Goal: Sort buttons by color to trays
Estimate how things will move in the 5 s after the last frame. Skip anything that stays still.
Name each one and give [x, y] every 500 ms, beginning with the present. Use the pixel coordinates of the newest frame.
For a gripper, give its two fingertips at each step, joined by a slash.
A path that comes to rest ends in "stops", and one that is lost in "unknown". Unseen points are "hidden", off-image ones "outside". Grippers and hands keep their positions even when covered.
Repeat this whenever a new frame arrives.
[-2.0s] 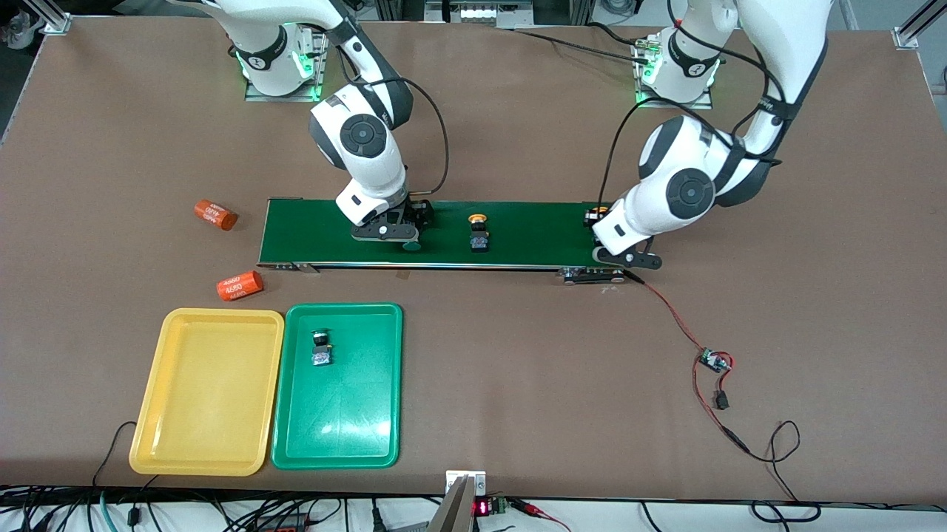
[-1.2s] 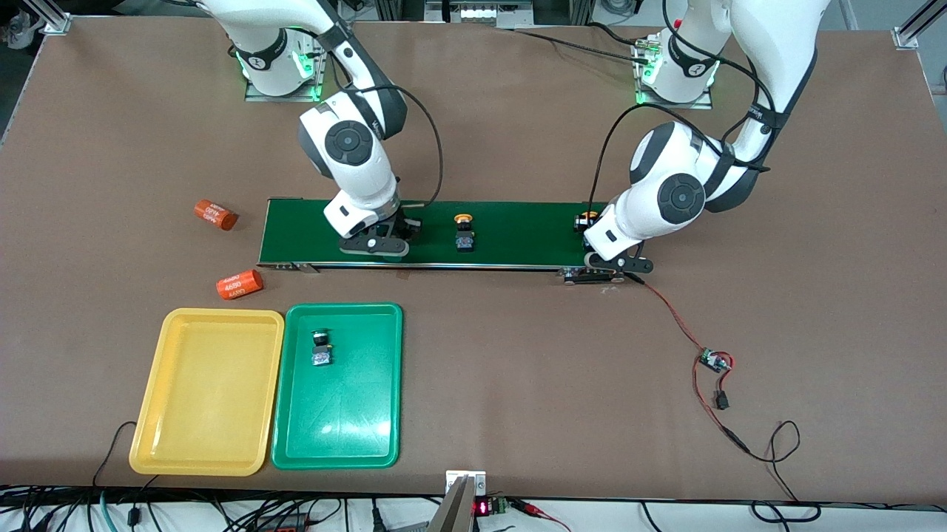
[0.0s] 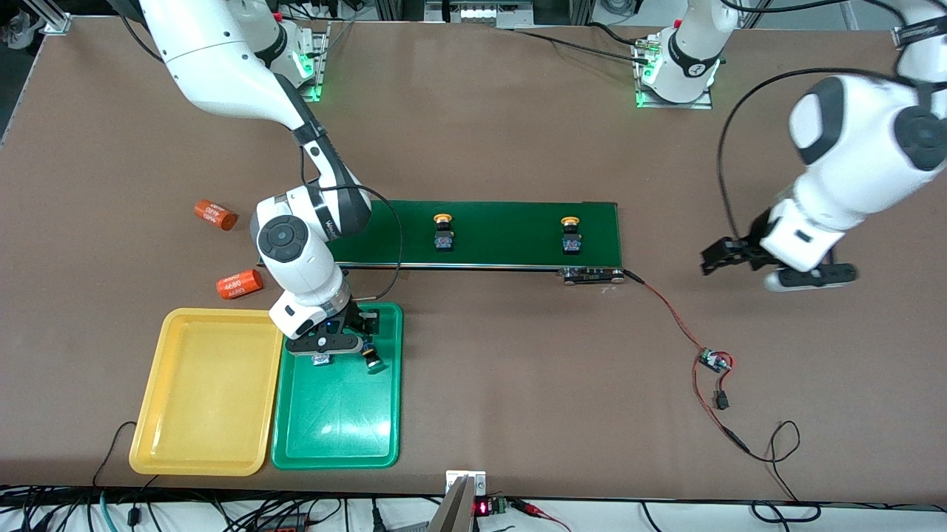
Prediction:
yellow push button: [442, 232] [434, 232] [426, 232] [416, 232] [408, 232] [399, 232] [395, 232] hidden hidden hidden hidden
yellow push button: [570, 235] [562, 235] [553, 235] [543, 235] [535, 235] [526, 235] [517, 235] [508, 234] [499, 233] [490, 233] [481, 233]
robot's left gripper: [705, 271]/[749, 267] [805, 245]/[861, 240] [815, 225]/[874, 221] [821, 220]/[881, 216] [822, 218]/[881, 214] [824, 214]/[884, 209] stops
robot's right gripper: [341, 341]/[368, 340] [329, 332]/[371, 330] [333, 279]/[375, 279] [371, 235]/[413, 237] [377, 230]/[417, 230] [373, 227]/[412, 226] [371, 230]/[408, 229] [372, 239]/[390, 239] [330, 263]/[349, 263] [253, 304]/[273, 302] [203, 347]/[223, 343]

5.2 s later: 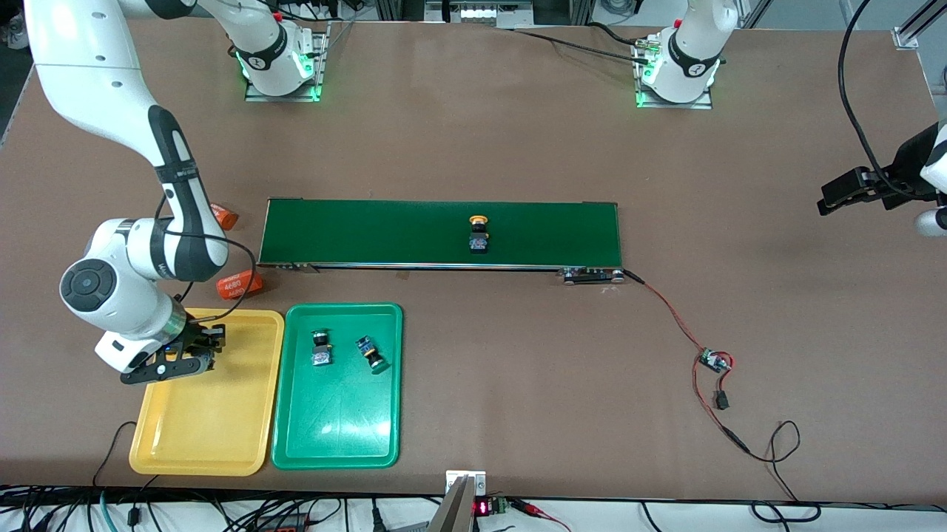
yellow push button: [478, 233] [470, 233] [460, 233] [452, 233] [444, 233] [435, 233] [427, 233] [420, 233] [411, 233] [402, 233] hidden
robot's right gripper: [197, 352]/[216, 349] [187, 355]/[225, 348] [207, 347]/[251, 340] [247, 295]/[292, 293] [312, 228]/[356, 231] [351, 213]/[393, 213] [375, 212]/[416, 210] [376, 219]/[417, 216] [372, 226]/[412, 225] [373, 227]/[413, 227] [374, 234]/[411, 234]

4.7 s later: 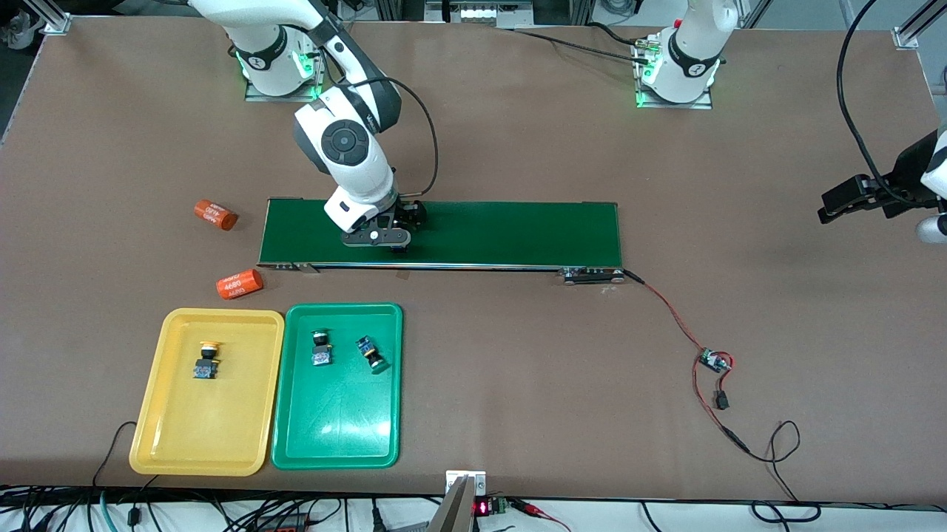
yellow push button: [400, 233] hidden hidden hidden [253, 340] stops
robot's left gripper: [822, 218]/[881, 213] [823, 218]/[882, 213] [823, 218]/[882, 213] [823, 218]/[882, 213] [822, 219]/[881, 214] [822, 219]/[881, 214] [812, 216]/[872, 213] [813, 216]/[873, 213] [803, 226]/[862, 223] [805, 213]/[863, 210] [803, 208]/[862, 205]
robot's right gripper: [374, 228]/[413, 227] [374, 238]/[405, 238] [371, 253]/[389, 253] [302, 295]/[322, 294] [255, 332]/[275, 331] [249, 337]/[268, 336] [245, 338]/[265, 337] [233, 343]/[253, 342] [221, 346]/[259, 342] [199, 336]/[247, 333] [118, 255]/[178, 259]

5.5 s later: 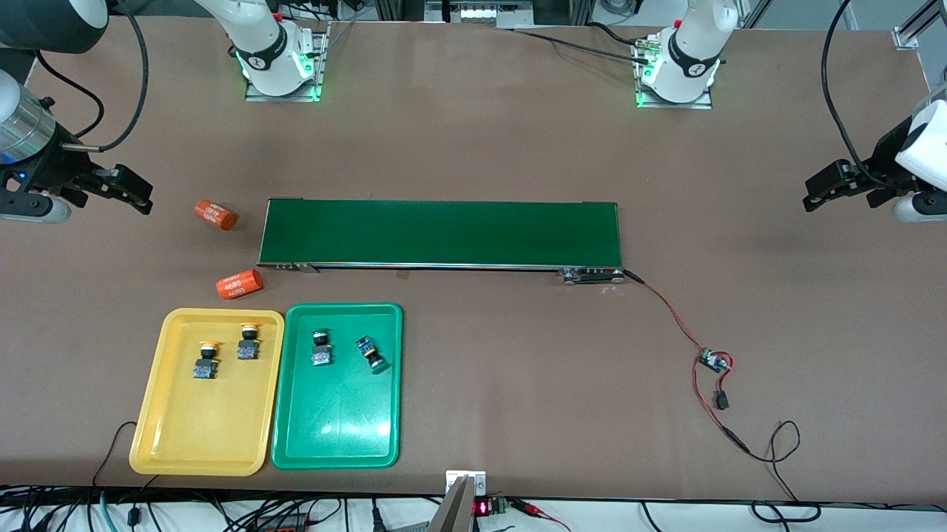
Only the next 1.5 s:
robot's right gripper: [87, 203]/[147, 210] [100, 197]/[159, 203] [110, 195]/[166, 200] [126, 199]/[180, 206]

